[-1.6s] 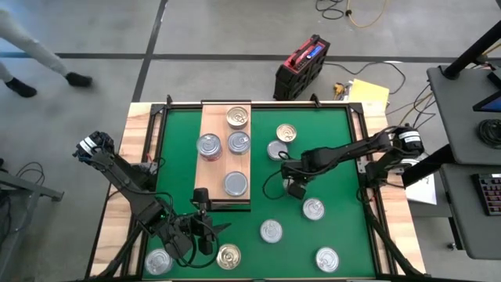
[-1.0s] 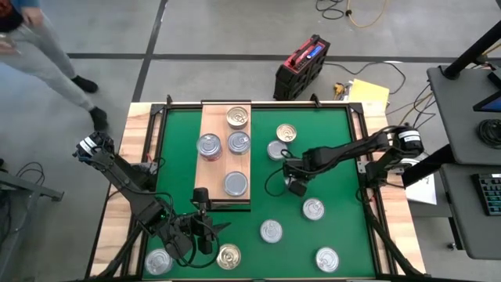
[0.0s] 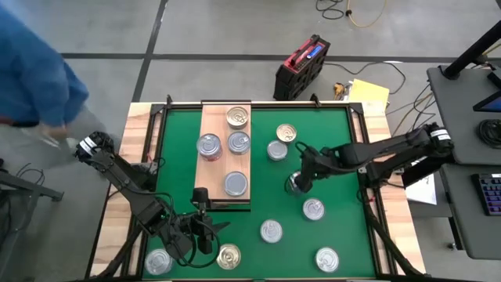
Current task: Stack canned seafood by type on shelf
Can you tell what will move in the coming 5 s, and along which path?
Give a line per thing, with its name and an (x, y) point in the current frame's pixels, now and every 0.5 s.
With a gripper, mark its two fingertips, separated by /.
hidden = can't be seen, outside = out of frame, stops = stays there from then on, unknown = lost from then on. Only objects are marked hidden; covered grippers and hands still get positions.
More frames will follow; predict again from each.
short gold-lidded seafood can: (295, 183) hidden hidden hidden hidden hidden hidden hidden hidden (278, 151) (276, 145)
robot's left gripper: (229, 206)/(230, 221) (229, 206)/(229, 220) (224, 200)/(224, 214) (222, 196)/(222, 210) (221, 196)/(222, 210) (221, 196)/(222, 210) (221, 197)/(222, 210) (215, 204)/(216, 219) (206, 203)/(207, 218) (199, 190)/(203, 204) (222, 221)/(220, 236)
robot's right gripper: (302, 171)/(302, 171) (302, 181)/(302, 181) (296, 186)/(301, 181) (292, 189)/(306, 178) (293, 185)/(306, 175) (292, 185)/(302, 178) (293, 185)/(300, 179) (291, 185)/(295, 177) (287, 189)/(286, 179) (283, 168)/(281, 161) (278, 151)/(277, 141)

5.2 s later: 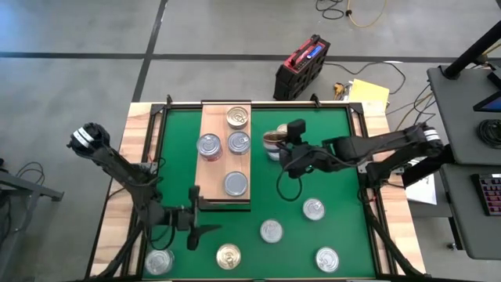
short gold-lidded seafood can: (274, 141) (272, 143) (271, 136) (270, 133) (268, 131) (266, 128) (259, 121) (257, 120) (253, 118) (248, 116) (244, 113)
robot's right gripper: (278, 147)/(277, 137) (276, 148)/(275, 139) (276, 139)/(275, 130) (273, 138)/(272, 129) (273, 138)/(272, 129) (272, 135)/(270, 127) (261, 126)/(260, 118) (260, 125)/(258, 116) (260, 124)/(258, 116) (256, 123)/(255, 116) (247, 118)/(245, 110)

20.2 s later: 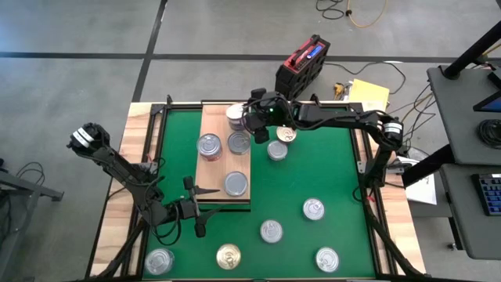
robot's left gripper: (220, 191)/(224, 206) (220, 191)/(224, 206) (220, 191)/(224, 206) (220, 191)/(224, 206) (229, 204)/(232, 219) (229, 218)/(230, 234) (223, 232)/(223, 249) (229, 253)/(227, 270) (221, 265)/outside (218, 262)/(219, 278) (219, 256)/(221, 272)
robot's right gripper: (244, 123)/(242, 106) (247, 125)/(245, 108) (247, 125)/(245, 108) (252, 133)/(252, 118) (256, 164)/(255, 154) (268, 192)/(267, 187) (277, 225)/(276, 222) (279, 234)/(278, 231) (278, 234)/(278, 232) (277, 232)/(277, 230) (277, 229)/(276, 227)

